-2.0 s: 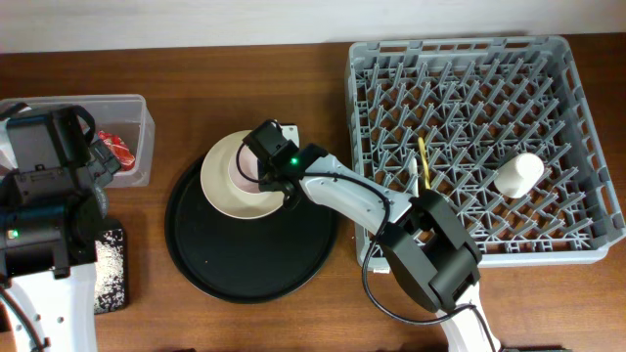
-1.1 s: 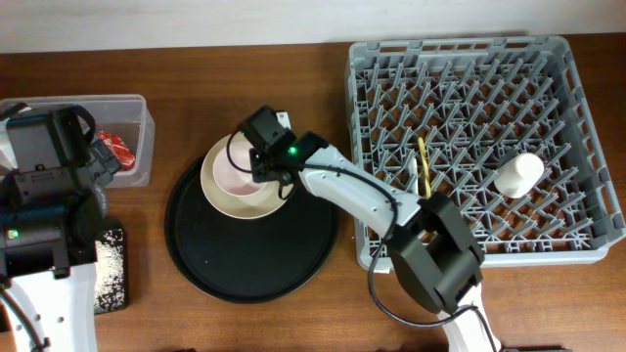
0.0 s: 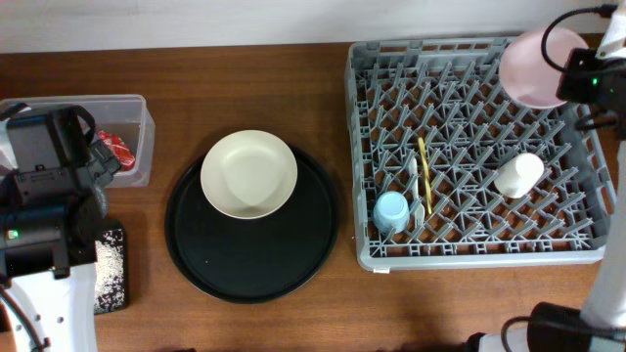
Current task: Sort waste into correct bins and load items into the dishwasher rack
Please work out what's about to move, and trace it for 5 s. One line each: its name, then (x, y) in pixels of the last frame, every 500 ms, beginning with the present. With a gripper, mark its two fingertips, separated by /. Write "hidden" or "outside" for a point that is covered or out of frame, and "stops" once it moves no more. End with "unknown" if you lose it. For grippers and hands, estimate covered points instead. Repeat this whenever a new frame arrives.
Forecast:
pink bowl: (543, 67) hidden (548, 74) (552, 76) (556, 78) (551, 84) (533, 97) (514, 109) (500, 117) stops
robot's right gripper: (586, 71)/(587, 71) outside (554, 71)/(555, 71) (545, 62)/(545, 62) (556, 60)/(556, 59) (560, 70)/(560, 70) (540, 75)/(540, 75) (512, 86)/(519, 82) (448, 88)/(489, 75) (284, 157)/(303, 150) (282, 168)/(300, 163)

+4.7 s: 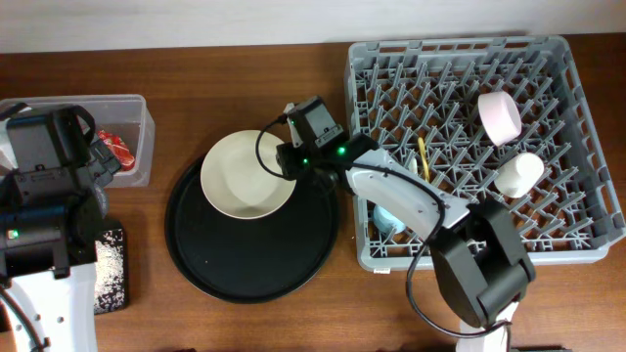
cream plate: (248, 174) (249, 176) (250, 177) (414, 97) (517, 94) (492, 93) (473, 98) (456, 105) (430, 107) (416, 126) (406, 142)
robot's right gripper: (278, 159)/(296, 154) (284, 170)/(298, 166) (293, 160)/(293, 160) (488, 92)/(489, 92) (540, 83)/(540, 83) (499, 64)/(500, 63) (492, 78)/(492, 78) (463, 82)/(463, 82) (418, 94)/(423, 90) (354, 134)/(393, 108) (364, 140)/(365, 140)

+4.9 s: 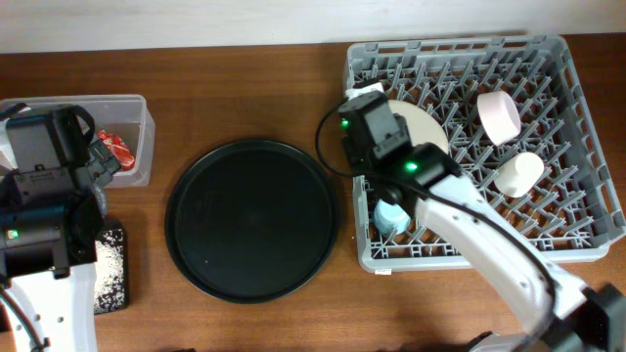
robot's right gripper: (371, 129)/(371, 129) (362, 144)/(363, 144) (361, 144)/(361, 144) (379, 133)/(380, 133) (364, 142)/(365, 142) (364, 144)/(365, 144) (371, 145)/(381, 141) (358, 168)/(389, 146) (370, 175)/(402, 157) (376, 165)/(407, 151) (367, 172)/(401, 157)

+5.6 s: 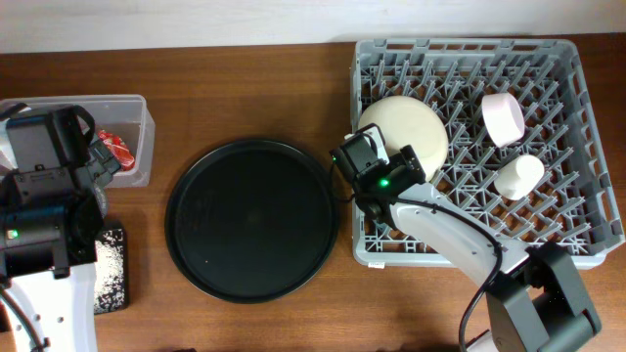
pink bowl: (503, 118) (503, 118) (503, 119) (508, 119) (519, 115) (520, 115) (520, 115) (522, 114) stops
cream plate: (404, 140) (410, 133) (411, 128) (413, 118) (424, 103) (420, 107) (417, 110) (419, 116) (421, 119) (421, 121) (422, 127)
grey dishwasher rack: (481, 153) (481, 153) (481, 152) (482, 150) (486, 142) (487, 140) (488, 140) (492, 142) stops
robot's right gripper: (374, 174)/(411, 157) (400, 158)/(439, 146) (412, 155)/(437, 148) (415, 129)/(438, 122) (424, 110)/(442, 103) (410, 128)/(441, 115) (345, 148)/(347, 147) (347, 176)/(350, 175) (361, 188)/(363, 187) (355, 197)/(357, 196) (364, 181)/(366, 180)

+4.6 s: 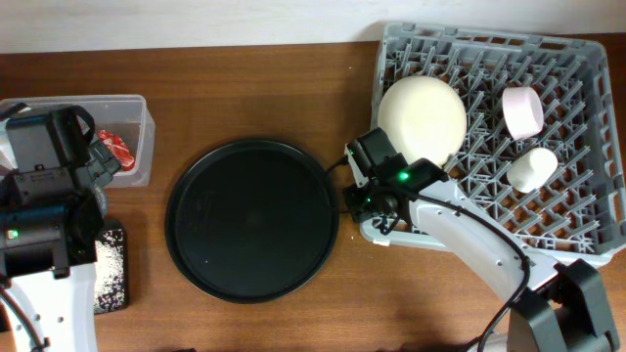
robot's left gripper: (22, 193)/(82, 152) (22, 193)/(82, 152) (22, 193)/(82, 152) (22, 193)/(82, 152) (22, 194)/(83, 152) (22, 193)/(82, 152) (22, 193)/(82, 152) (22, 193)/(82, 152) outside/(45, 225) (80, 263)/(139, 231) (147, 224)/(196, 211)
robot's right gripper: (360, 200)/(363, 199) (399, 153)/(404, 152) (477, 146)/(533, 162) (520, 101)/(583, 122) (533, 241)/(595, 248) (456, 202)/(505, 207) (432, 217)/(483, 209) stops

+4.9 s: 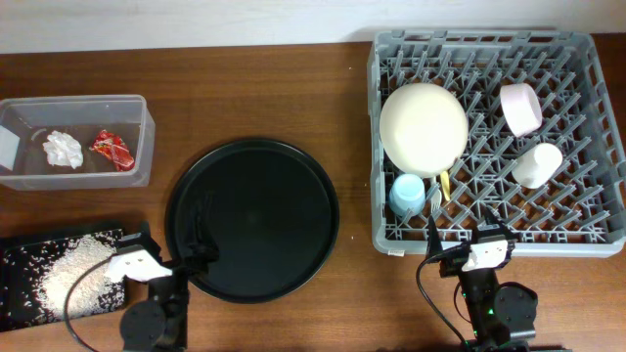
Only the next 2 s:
robot's left gripper: (144, 222)/(193, 209) (164, 228)/(214, 222) (171, 223)/(224, 227) stops

